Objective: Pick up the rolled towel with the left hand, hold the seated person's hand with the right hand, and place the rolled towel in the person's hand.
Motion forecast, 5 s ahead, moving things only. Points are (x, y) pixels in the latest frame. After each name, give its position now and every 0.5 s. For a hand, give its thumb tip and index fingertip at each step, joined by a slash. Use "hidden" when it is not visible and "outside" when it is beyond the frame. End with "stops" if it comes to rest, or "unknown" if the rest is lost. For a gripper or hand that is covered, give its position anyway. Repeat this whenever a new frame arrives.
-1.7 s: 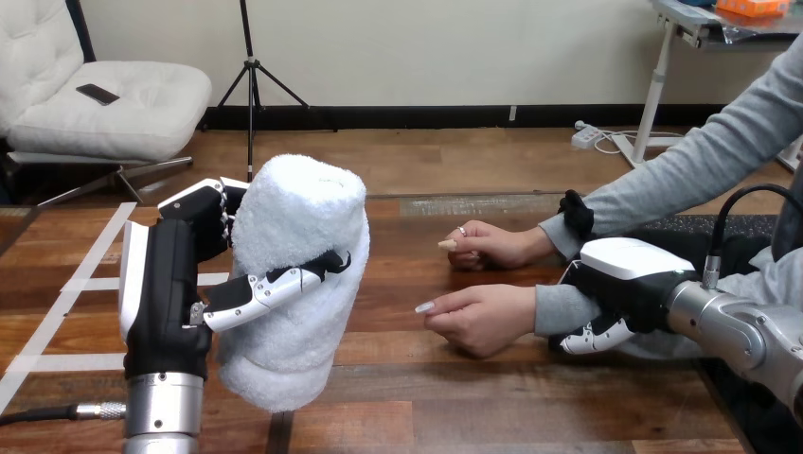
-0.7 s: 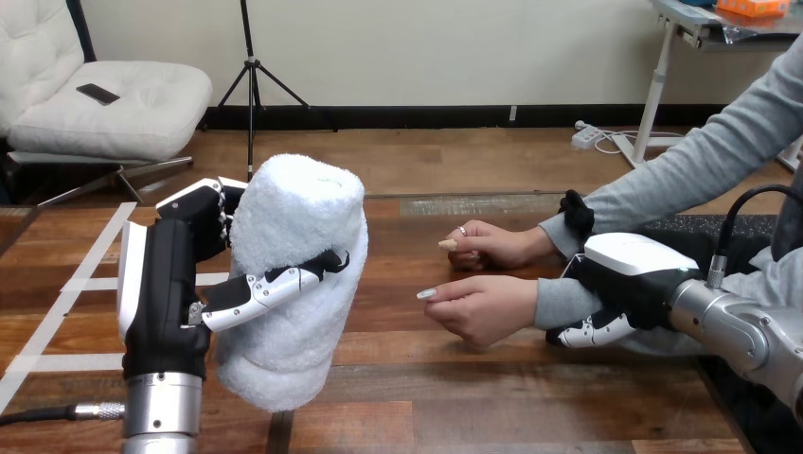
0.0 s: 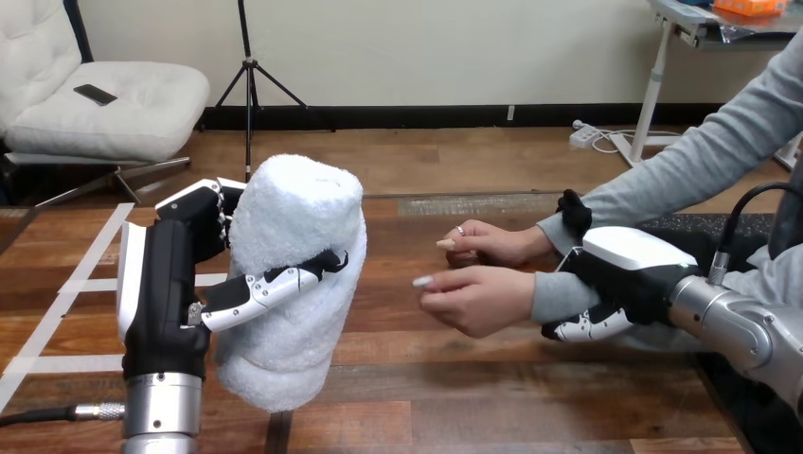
rolled white towel: (294, 281) (296, 275) (299, 269) (307, 260) (319, 250) (326, 243) (325, 237) (324, 231) (318, 223) (304, 217) (297, 214)
left robot hand: (345, 260)/(296, 208) (347, 255)/(300, 204) (350, 250)/(303, 200) (356, 243)/(311, 192) (367, 233)/(325, 182) (372, 225)/(334, 177) (371, 217)/(334, 171) (370, 208)/(334, 164) (363, 199)/(328, 157) (350, 193)/(314, 151) (343, 191)/(305, 148)
right robot hand: (542, 331)/(550, 283) (540, 322)/(549, 276) (538, 314)/(548, 268) (536, 308)/(547, 262) (536, 308)/(546, 261) (536, 308)/(546, 260) stops
human hand on the left: (414, 282)/(422, 301) (413, 266)/(411, 287) (412, 250)/(401, 273) (410, 242)/(392, 268) (407, 247)/(385, 281) (405, 249)/(380, 293) (405, 242)/(380, 292) (405, 235)/(380, 290) (405, 230)/(380, 288) (408, 229)/(381, 285) (412, 228)/(383, 281)

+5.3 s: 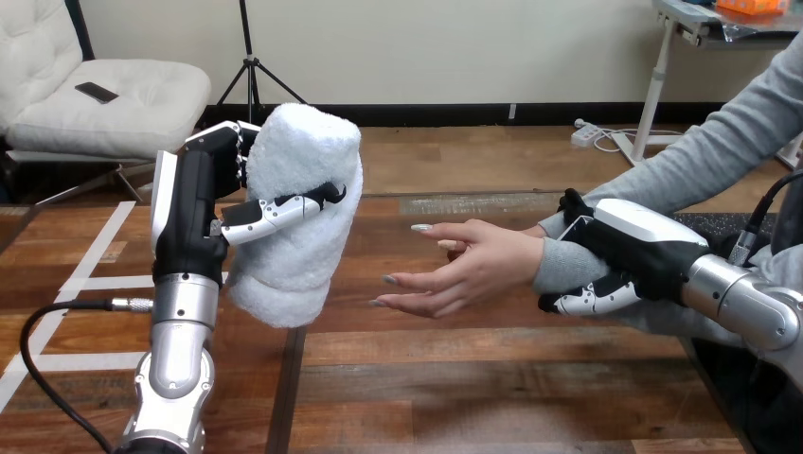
rolled white towel: (297, 214) (306, 214) (316, 209) (325, 204) (334, 199) (341, 199) (348, 200) (355, 201) (360, 202) stops
left robot hand: (344, 191)/(306, 148) (350, 189)/(314, 148) (359, 184)/(323, 143) (369, 179)/(332, 137) (378, 175)/(341, 133) (385, 176)/(349, 134) (391, 175)/(356, 135) (398, 175)/(362, 135) (402, 174)/(367, 135) stops
right robot hand: (540, 302)/(550, 255) (538, 301)/(550, 255) (536, 301)/(547, 254) (534, 301)/(545, 253) (531, 300)/(542, 251) (526, 296)/(537, 248) (523, 295)/(534, 247) (520, 295)/(531, 245) stops
human hand on the left: (412, 227)/(383, 278) (412, 227)/(384, 278) (410, 226)/(381, 279) (408, 225)/(379, 279) (406, 222)/(375, 277) (403, 212)/(370, 265) (403, 212)/(366, 265) (404, 213)/(362, 266) stops

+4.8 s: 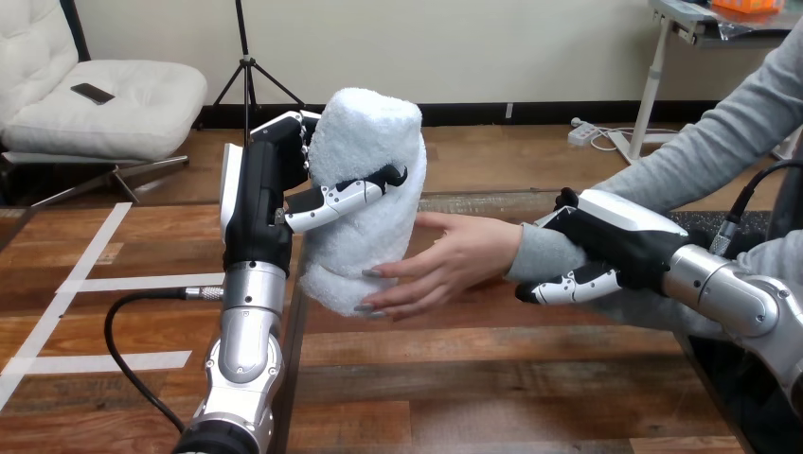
rolled white towel: (363, 201) (363, 201) (365, 201) (365, 201) (365, 201) (365, 199) (366, 198) (378, 196) (388, 196) (391, 194) (393, 192)
left robot hand: (405, 173)/(370, 134) (405, 173)/(370, 134) (406, 174)/(371, 134) (406, 174)/(371, 134) (406, 174)/(371, 134) (407, 172)/(371, 133) (409, 171)/(373, 132) (419, 167)/(383, 128) (429, 167)/(393, 128) (431, 164)/(395, 126) (433, 162)/(397, 124)
human hand on the left: (406, 216)/(364, 272) (407, 214)/(365, 271) (408, 213)/(365, 270) (409, 213)/(368, 270) (409, 212)/(368, 268) (409, 211)/(369, 266) (409, 209)/(370, 263) (413, 207)/(371, 260) (415, 203)/(370, 253) (417, 201)/(372, 248) (418, 197)/(375, 240)

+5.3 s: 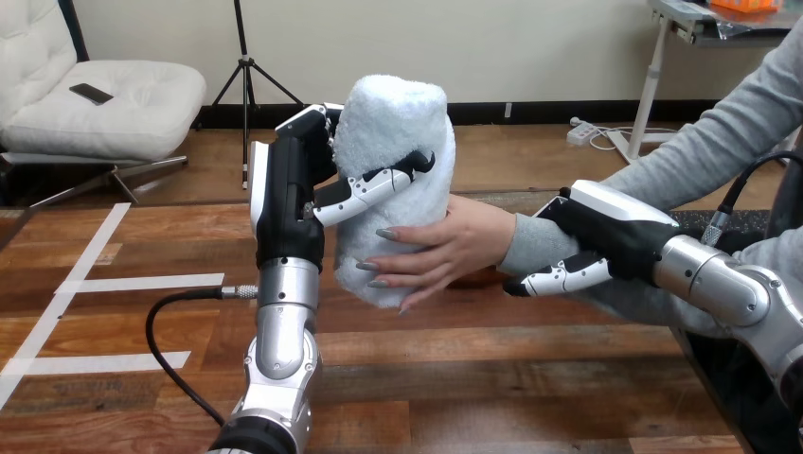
rolled white towel: (394, 191) (395, 184) (396, 183) (398, 183) (400, 183) (401, 184) (402, 184) (403, 184) (404, 184) (405, 183) (405, 177)
left robot hand: (433, 159)/(397, 123) (434, 153)/(398, 118) (435, 152)/(398, 117) (437, 152)/(400, 117) (439, 151)/(402, 118) (440, 151)/(402, 118) (441, 151)/(403, 119) (442, 151)/(404, 119) (442, 152)/(405, 117) (436, 150)/(398, 106) (427, 140)/(382, 88)
human hand on the left: (419, 194)/(376, 232) (420, 191)/(378, 225) (421, 189)/(378, 220) (422, 189)/(379, 219) (424, 189)/(382, 216) (425, 189)/(383, 215) (426, 189)/(385, 215) (427, 190)/(386, 215) (427, 190)/(385, 216) (425, 189)/(381, 214) (424, 185)/(379, 208)

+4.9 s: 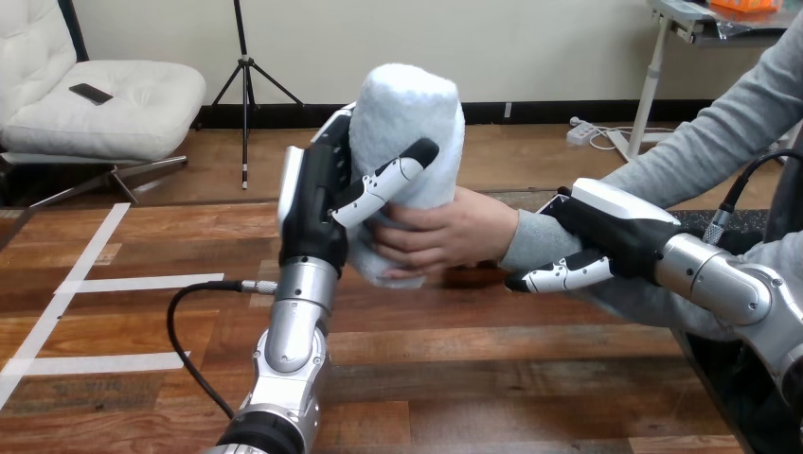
rolled white towel: (405, 177) (406, 176) (407, 176) (409, 176) (405, 178) (400, 179) (395, 186) (395, 211) (399, 225) (405, 222) (416, 218)
left robot hand: (432, 143)/(385, 90) (411, 126)/(368, 80) (394, 112)/(356, 71) (391, 110)/(360, 70) (367, 112)/(349, 71) (343, 113)/(338, 72) (322, 117)/(326, 74) (308, 129)/(315, 83) (275, 165)/(283, 103) (251, 202)/(263, 139) (232, 234)/(253, 172)
right robot hand: (506, 282)/(521, 231) (506, 282)/(521, 231) (505, 282)/(520, 231) (504, 281)/(519, 229) (498, 278)/(513, 224) (491, 275)/(506, 219) (486, 271)/(494, 215) (483, 271)/(481, 218) (486, 263)/(478, 213) (504, 237)/(484, 189) (530, 228)/(488, 166)
human hand on the left: (424, 186)/(379, 208) (424, 184)/(378, 207) (424, 183)/(378, 206) (427, 184)/(380, 207) (423, 185)/(377, 211) (420, 186)/(374, 215) (416, 192)/(372, 223) (417, 214)/(374, 249) (422, 225)/(379, 261) (428, 222)/(385, 257) (438, 218)/(394, 252)

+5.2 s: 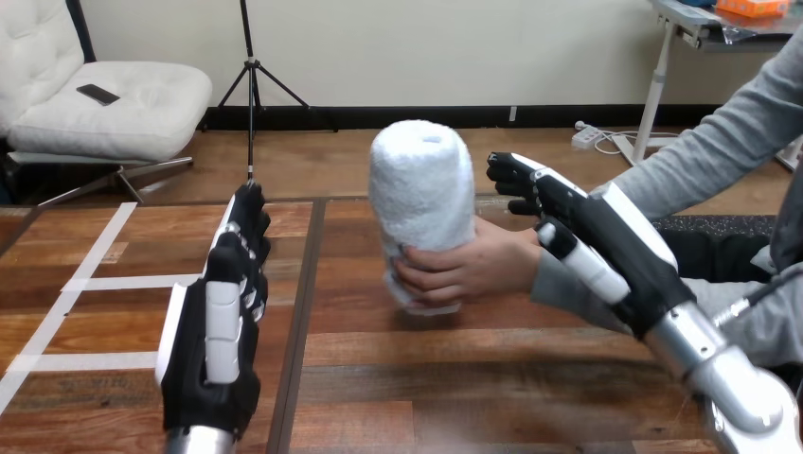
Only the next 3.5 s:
rolled white towel: (422, 217) (429, 208) (435, 204) (448, 208) (460, 212) (470, 214) (481, 217) (487, 218)
left robot hand: (226, 246)/(250, 184) (216, 262)/(247, 199) (217, 250)/(252, 168) (236, 250)/(276, 159) (250, 250)/(292, 151) (255, 251)/(298, 147) (261, 252)/(304, 143) (265, 252)/(307, 140)
right robot hand: (542, 229)/(488, 158) (568, 257)/(486, 167) (600, 287)/(488, 189) (624, 296)/(500, 207) (640, 303)/(508, 219) (643, 307)/(510, 220) (646, 311)/(512, 221) (647, 314)/(513, 222)
human hand on the left: (443, 217)/(399, 250) (450, 212)/(405, 242) (455, 211)/(410, 238) (471, 209)/(422, 234) (485, 210)/(433, 234) (497, 215)/(444, 239) (509, 219)/(454, 244) (516, 222)/(460, 247)
human hand on the right: (444, 240)/(455, 252) (454, 228)/(459, 245) (464, 218)/(462, 236) (474, 200)/(462, 219) (485, 192)/(466, 211) (496, 198)/(476, 218) (507, 204)/(487, 225) (513, 208)/(493, 229)

